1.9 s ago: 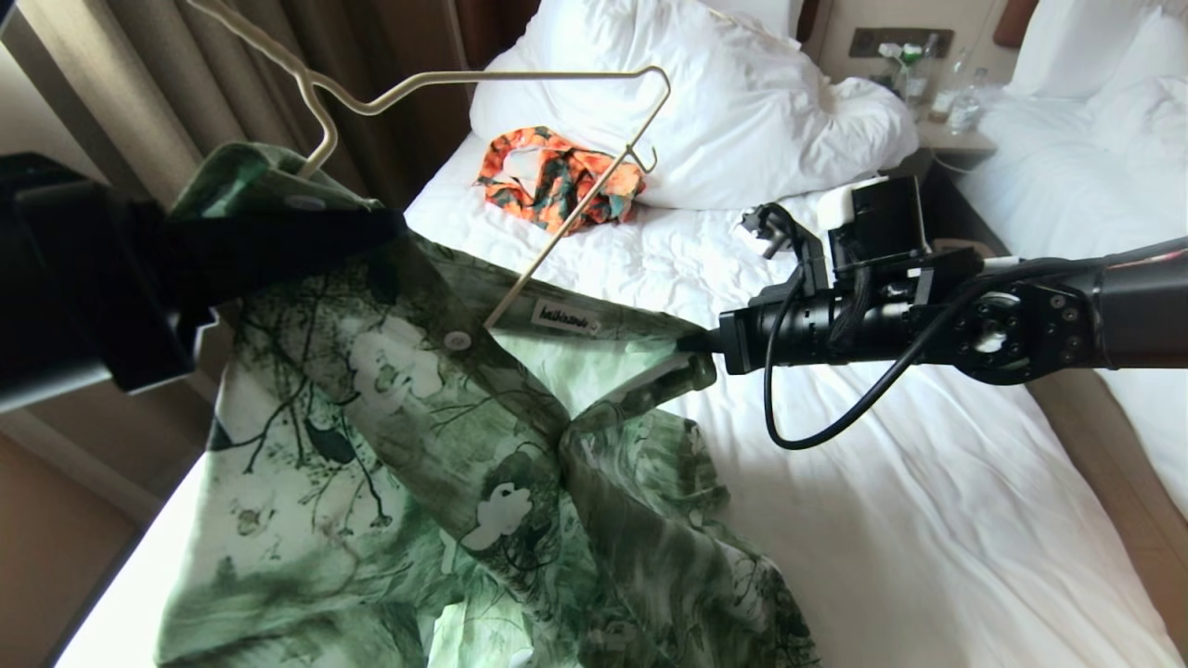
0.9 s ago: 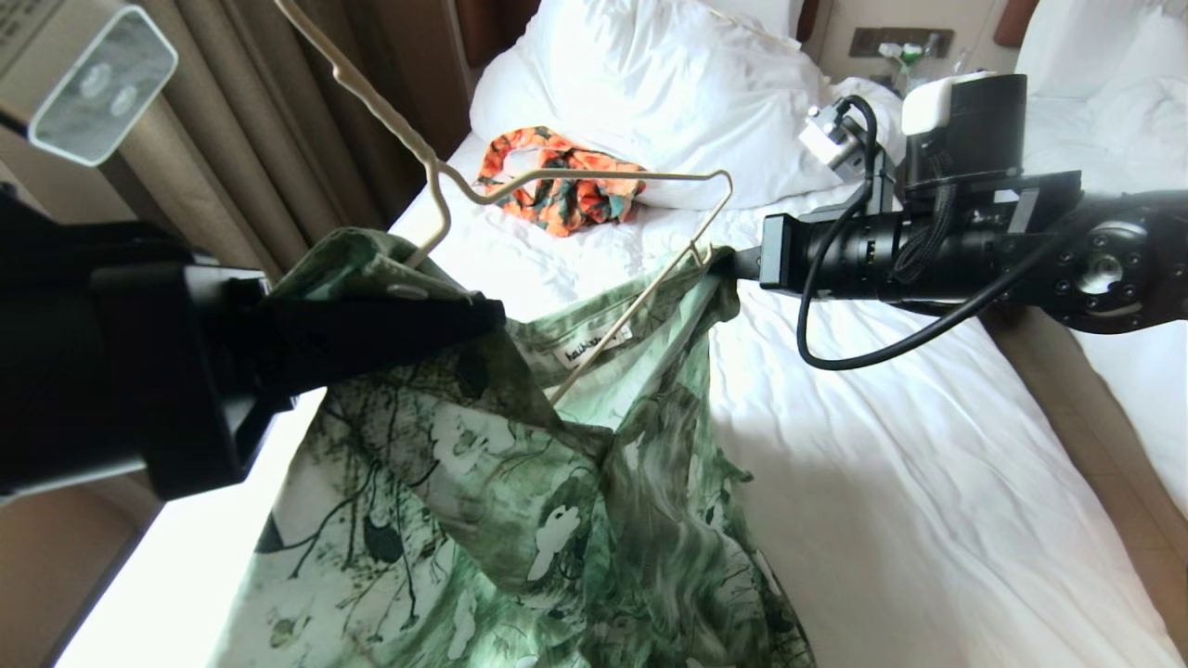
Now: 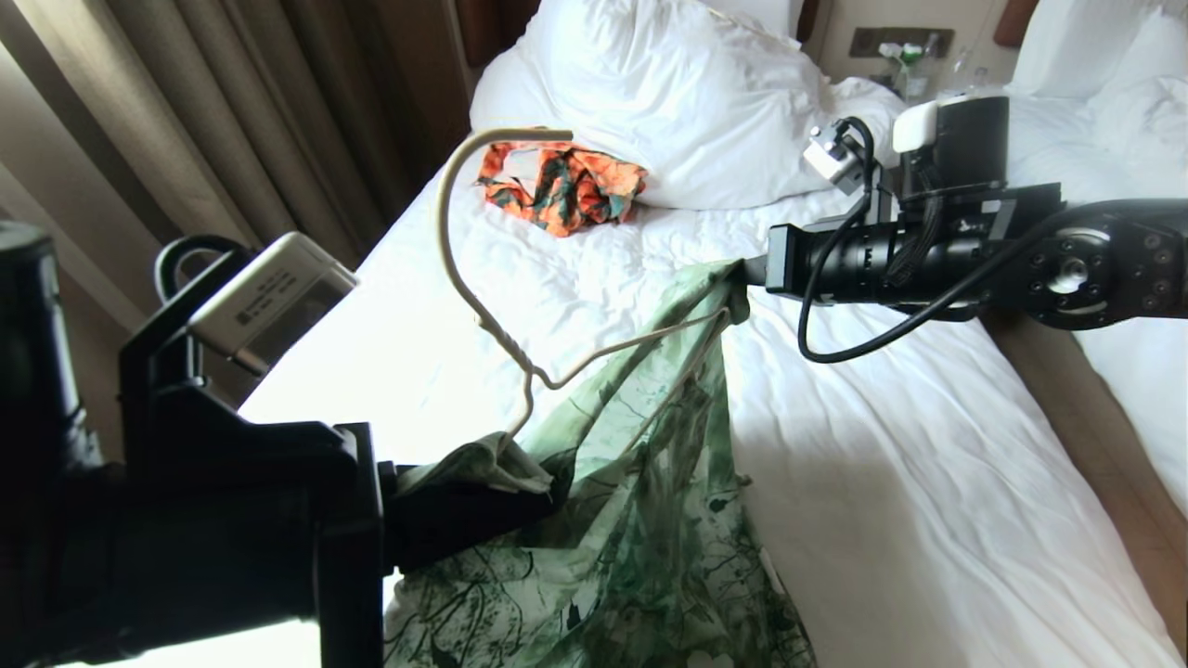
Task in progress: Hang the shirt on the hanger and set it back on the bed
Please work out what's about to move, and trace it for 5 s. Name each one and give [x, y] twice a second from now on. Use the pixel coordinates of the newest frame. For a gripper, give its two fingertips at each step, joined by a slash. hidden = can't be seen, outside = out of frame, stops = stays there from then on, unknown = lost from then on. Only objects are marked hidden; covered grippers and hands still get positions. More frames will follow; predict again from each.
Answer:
green floral shirt: [594, 529] [584, 529] [577, 529] [575, 529] [575, 529] [569, 527] [557, 523] stops
beige wire hanger: [548, 427] [528, 399] [513, 399] [510, 402] [510, 407] [506, 405] [498, 399] [501, 412] stops
robot's left gripper: [553, 495]/[558, 501] [538, 454]/[543, 460] [521, 451]/[526, 457] [511, 471]/[516, 478] [501, 459]/[507, 465] [490, 436]/[495, 442] [485, 439]/[491, 446] [476, 442]/[482, 450] [474, 430]/[480, 438] stops
robot's right gripper: [706, 271]/[707, 272] [731, 276]/[732, 276] [741, 287]/[742, 288] [749, 287]/[750, 287] [753, 291]/[754, 291] [751, 294]/[752, 294] [745, 293]/[745, 294] [747, 298]/[748, 298] [754, 307]/[755, 307] [760, 303]/[761, 303] [766, 298]/[767, 299]

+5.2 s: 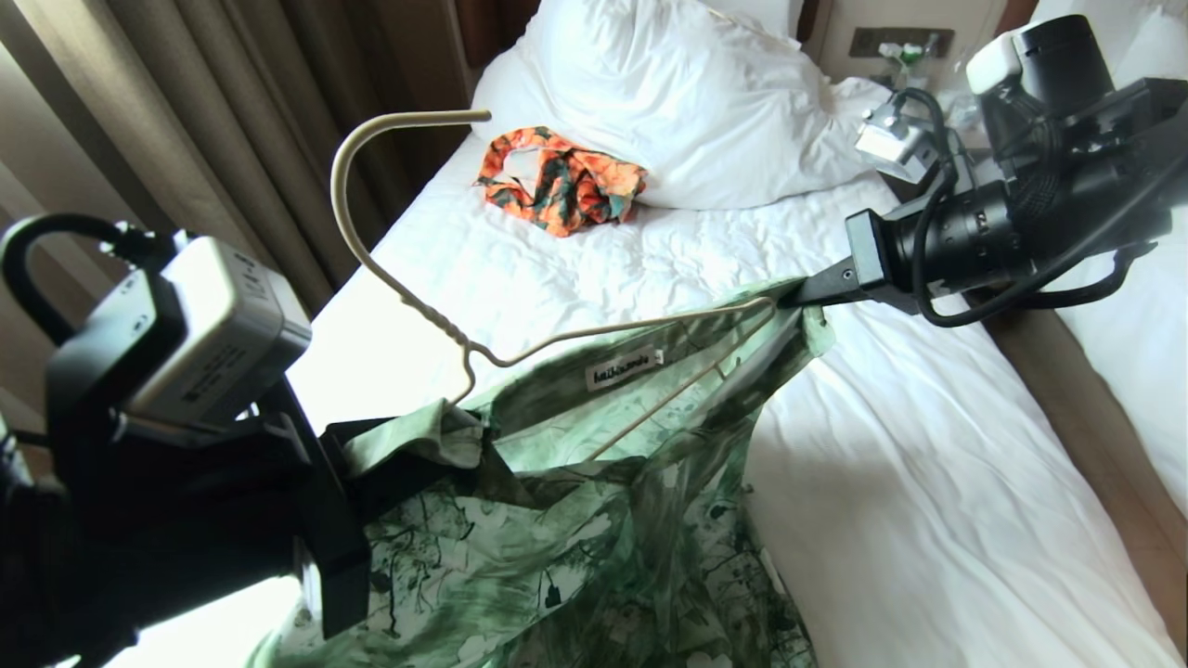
green floral shirt: [557, 523] [566, 516] [575, 509] [597, 504] [648, 501] [677, 501] [708, 499] [717, 491] [701, 479] [686, 461] [683, 449]
beige wire hanger: [505, 408] [507, 408] [508, 405] [524, 393] [589, 391] [642, 383] [686, 369] [714, 346] [719, 318] [706, 286] [695, 265]
robot's left gripper: [476, 429]/[481, 437] [477, 429]/[482, 437] [476, 429]/[482, 437] [495, 412]/[501, 419] [576, 411]/[583, 417] [629, 403]/[637, 408] [670, 386]/[678, 391] [705, 369]/[714, 374] [716, 312]/[726, 315] [706, 292]/[716, 296] [695, 277]/[705, 280]
robot's right gripper: [766, 301]/[767, 302] [769, 284]/[770, 284] [754, 268]/[755, 268] [721, 272]/[722, 272] [690, 295]/[692, 295] [719, 331]/[719, 331] [762, 325]/[763, 324] [792, 328]/[792, 327] [810, 345]/[816, 303] [888, 323]/[872, 264] [992, 81]/[959, 96]

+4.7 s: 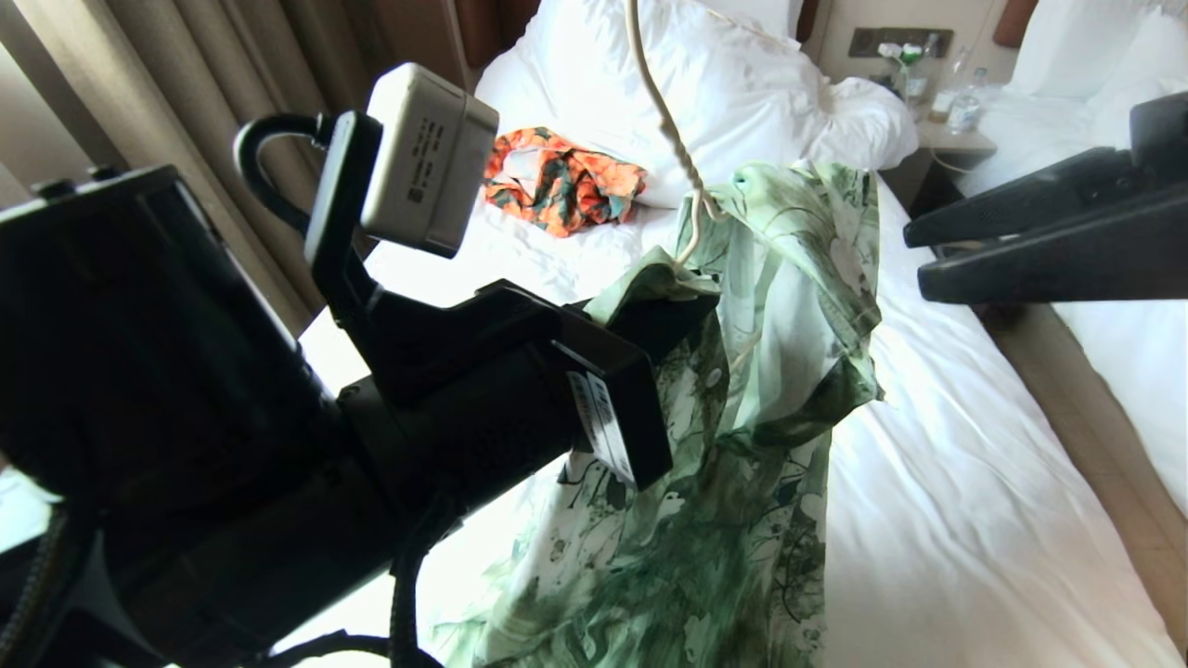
green floral shirt: [683, 455] [683, 446] [693, 451] [704, 458] [715, 464] [718, 464] [724, 462] [731, 460] [733, 458] [733, 456] [740, 441]
beige wire hanger: [702, 275] [691, 261] [710, 269] [731, 278] [752, 288] [762, 282] [773, 274] [780, 268] [787, 265] [793, 262] [825, 238]
robot's left gripper: [703, 285]/[712, 288] [694, 273]/[704, 276] [724, 282]/[734, 286] [749, 307]/[760, 311] [765, 307]/[776, 311] [778, 295]/[790, 300] [779, 296]/[791, 301] [776, 337]/[787, 342] [733, 269]/[838, 312] [639, 192]/[791, 239] [506, 128]/[647, 148]
robot's right gripper: [929, 263]/[903, 220] [967, 62]/[950, 74] [836, 119]/[838, 114] [796, 170]/[828, 91] [721, 212]/[780, 89] [669, 210]/[727, 104] [684, 154]/[690, 145] [690, 147]/[696, 138] [693, 141]/[699, 133] [701, 142]/[707, 134] [750, 99]/[757, 93]

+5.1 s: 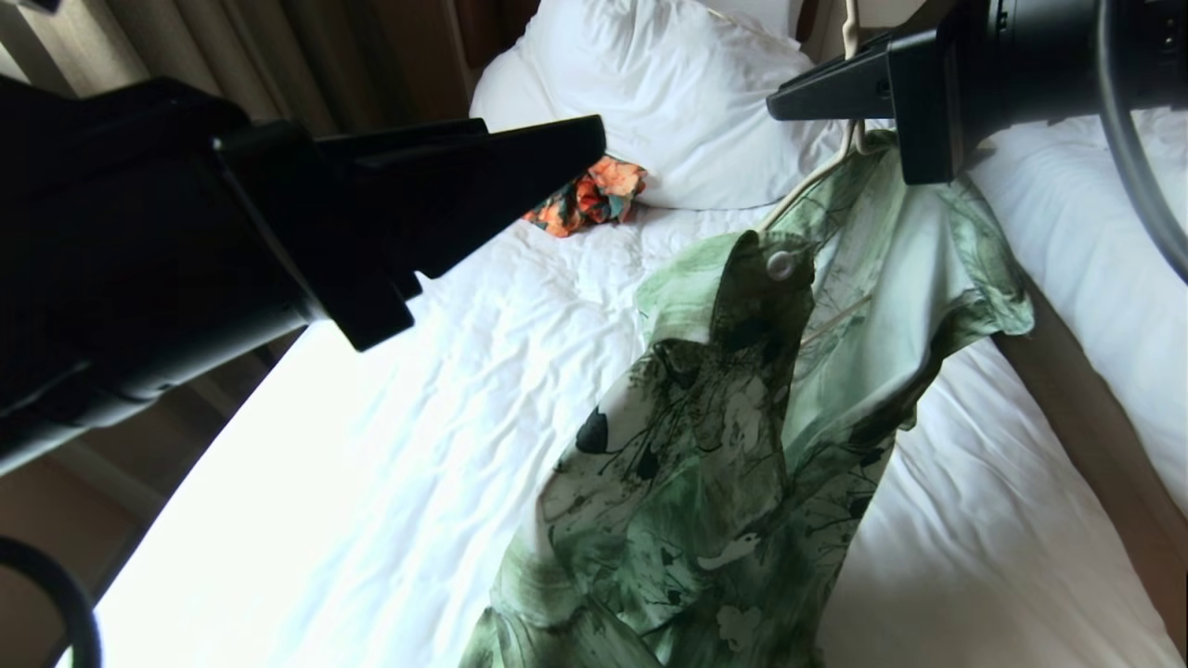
green floral shirt: [742, 436] [734, 401] [736, 371] [738, 340] [739, 324] [728, 306] [703, 282] [728, 266] [737, 246] [728, 238] [731, 234]
beige wire hanger: [835, 230] [867, 216] [874, 160] [881, 101] [879, 87] [862, 76] [824, 52] [821, 45] [816, 37] [808, 28] [814, 20]
robot's left gripper: [475, 128]/[587, 144] [399, 185]/[402, 185] [307, 212]/[309, 212] [272, 246]/[274, 246] [255, 239]/[257, 240] [264, 228]/[266, 228] [328, 219]/[330, 219] [276, 319]/[278, 319] [52, 441]/[55, 441] outside outside
robot's right gripper: [763, 94]/[769, 88] [807, 80]/[814, 76] outside outside outside outside outside outside outside outside outside

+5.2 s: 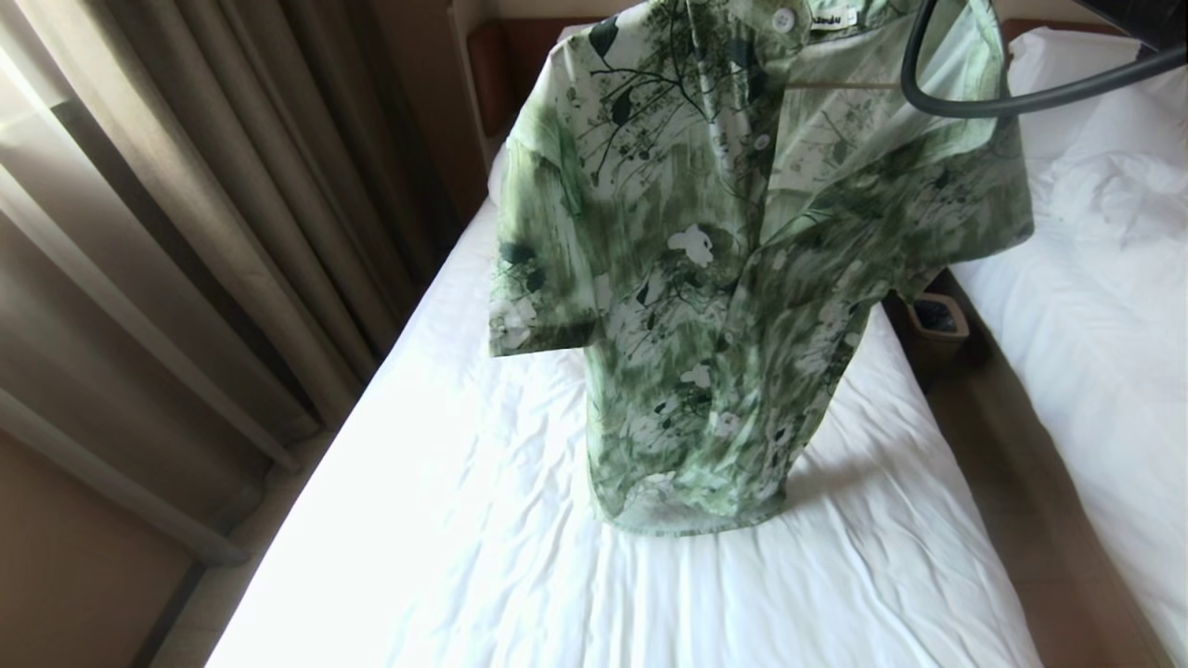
green floral shirt: [733, 232] [731, 235] [724, 259] [705, 306] [683, 334] [679, 338] [682, 337] [689, 335] stops
beige wire hanger: [817, 19] [813, 20] [799, 57] [764, 136] [733, 186] [726, 192] [732, 189] [743, 187] stops
robot's left gripper: outside outside outside [287, 280]/[288, 280] [536, 262]/[554, 265] [606, 270]/[693, 262] [600, 245]/[698, 215] [553, 207]/[651, 164] [552, 194]/[654, 148] [582, 195]/[691, 146] [602, 202]/[715, 155]
robot's right gripper: outside outside outside [754, 20]/[761, 19] [709, 80]/[716, 78] [703, 96]/[710, 94] [717, 82]/[724, 81] [730, 80]/[737, 79] stops

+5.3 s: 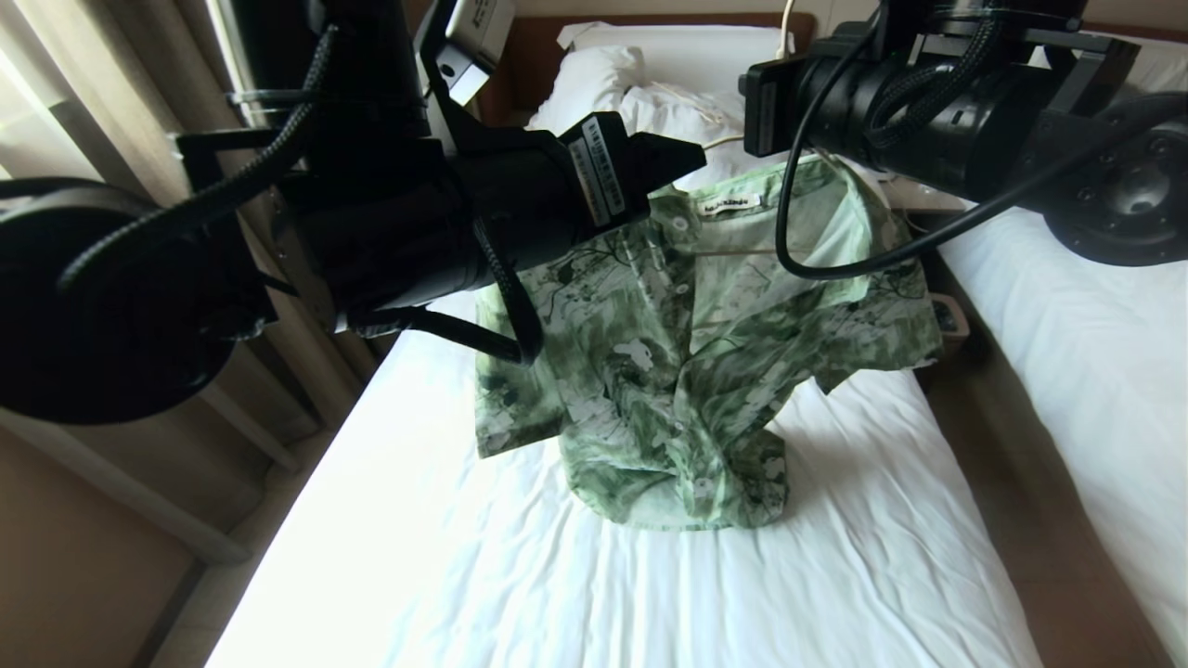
green floral shirt: [691, 334] [688, 334] [679, 330] [681, 331] [719, 356] [730, 380] [715, 402] [710, 443] [711, 476] stops
beige wire hanger: [746, 186] [743, 188] [745, 195] [742, 203] [721, 219] [697, 245] [670, 266] [656, 293] [679, 349] [719, 439] [737, 520]
robot's left gripper: [619, 200]/[704, 165] [657, 187]/[659, 187] [590, 190]/[592, 190] [422, 235]/[424, 234] [377, 299]/[378, 299] [317, 358]/[357, 344] [211, 408]/[213, 407] [100, 437]/[102, 436] [39, 485]/[41, 484] outside outside
robot's right gripper: [729, 78]/[735, 76] [725, 80]/[732, 78] [745, 85]/[752, 84] [736, 93]/[743, 91] [712, 117]/[718, 115] [681, 159]/[687, 157] [667, 187]/[673, 186] [678, 231]/[683, 232] [693, 293]/[699, 293] [710, 377]/[714, 376] [711, 424]/[738, 418]

